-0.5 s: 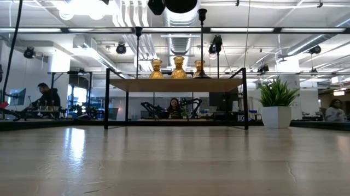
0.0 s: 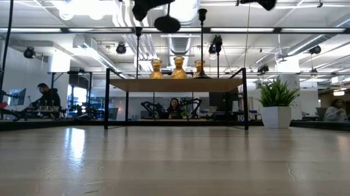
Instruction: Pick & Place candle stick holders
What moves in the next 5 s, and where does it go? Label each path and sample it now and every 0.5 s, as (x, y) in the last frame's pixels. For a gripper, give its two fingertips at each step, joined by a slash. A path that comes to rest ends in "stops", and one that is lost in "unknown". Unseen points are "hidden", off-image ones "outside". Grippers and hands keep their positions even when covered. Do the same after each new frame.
short black candlestick holder: (168, 8) (164, 22) (160, 37) (156, 52) stops
robot's left gripper: outside (164, 29)/(164, 28) (155, 47)/(156, 46) (160, 51)/(160, 51) (161, 54)/(162, 53) (161, 56)/(161, 56) (160, 58)/(162, 57) (160, 58)/(162, 56) (160, 59)/(162, 57) (157, 59)/(163, 54) (138, 40)/(143, 34)
robot's right gripper: outside (255, 13)/(256, 24) (259, 21)/(261, 29) stops

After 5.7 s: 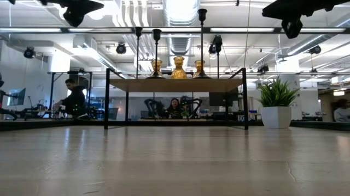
robot's left gripper: (107, 7)/outside (90, 36)/(86, 28) (100, 26)/(95, 18) (89, 40)/(80, 33) (83, 56)/(74, 51) (83, 59)/(75, 53) (82, 59)/(74, 51) (77, 44)/(61, 34) (78, 42)/(62, 31) stops
robot's right gripper: (262, 13)/(262, 15) (264, 19)/(264, 19) (258, 7)/(258, 7) (268, 31)/(268, 31) (274, 48)/(274, 48) (273, 56)/(273, 56) (273, 55)/(273, 55) (272, 50)/(272, 50) stops

